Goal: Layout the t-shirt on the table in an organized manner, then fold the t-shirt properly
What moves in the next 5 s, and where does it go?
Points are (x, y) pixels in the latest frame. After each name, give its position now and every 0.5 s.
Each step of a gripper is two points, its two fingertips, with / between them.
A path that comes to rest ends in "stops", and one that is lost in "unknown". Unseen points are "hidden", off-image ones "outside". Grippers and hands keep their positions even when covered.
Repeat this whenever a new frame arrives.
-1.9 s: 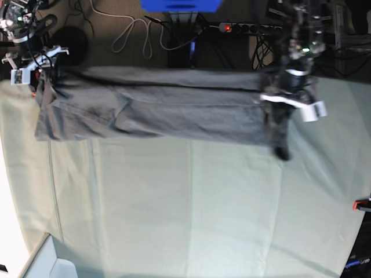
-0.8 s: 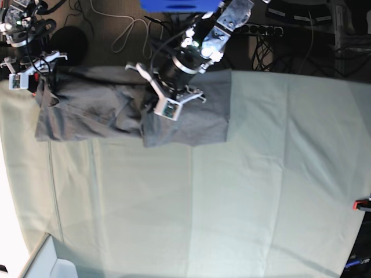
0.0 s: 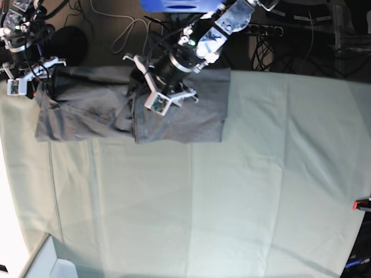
grey t-shirt: (134, 105) (134, 105) (135, 105) (138, 106) (143, 106) (162, 109) (177, 111) (177, 108) (177, 107) (179, 106) (181, 106)
robot's left gripper: (150, 106)/(132, 95) (177, 129)/(158, 119) (216, 134)/(196, 128) (221, 136)/(200, 131) (270, 142)/(249, 141) (316, 133)/(297, 137) (353, 121)/(335, 128) (353, 118)/(336, 125) (352, 120)/(335, 126) (353, 118)/(335, 124) (351, 114)/(335, 121)
robot's right gripper: (52, 95)/(35, 96) (50, 98)/(33, 99) (60, 103)/(44, 102) (74, 104)/(65, 104) (62, 119)/(59, 120) (122, 126)/(119, 128) (188, 114)/(186, 116) (207, 111)/(188, 131) (155, 115)/(147, 120) (201, 103)/(198, 106) (161, 116)/(158, 118)

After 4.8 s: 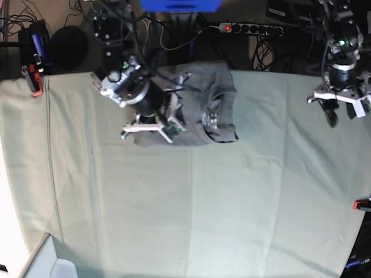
grey t-shirt: (182, 105) (180, 106) (177, 106) (175, 107) (173, 109) (165, 124) (136, 130) (136, 131) (136, 131) (136, 131) (140, 132)
robot's left gripper: (351, 115)/(334, 122) (351, 115)/(335, 122) (327, 118)/(310, 124) (234, 109)/(209, 112) (205, 113)/(200, 113) (196, 155)/(193, 154) (124, 156)/(122, 153) (134, 162)/(131, 151) (118, 212)/(107, 195) (292, 188)/(274, 185) (367, 90)/(354, 95)
robot's right gripper: (182, 124)/(179, 126) (140, 117)/(137, 118) (126, 120)/(123, 122) (120, 123)/(117, 124) (98, 122)/(95, 124) (86, 122)/(83, 124) (69, 118)/(66, 119) (62, 116)/(59, 117) (63, 110)/(60, 110) (76, 113)/(73, 114) (111, 97)/(108, 98)

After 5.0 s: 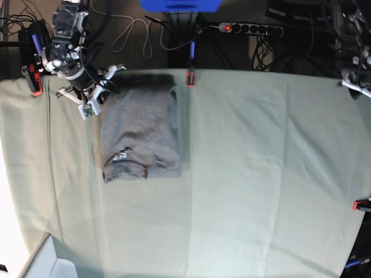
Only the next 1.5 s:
robot's left gripper: (367, 90)/(354, 95) (324, 64)/(320, 65) (269, 35)/(269, 35) (252, 21)/(252, 21)
robot's right gripper: (111, 97)/(108, 98) (75, 82)/(72, 83) (106, 24)/(104, 25) (116, 15)/(114, 16)

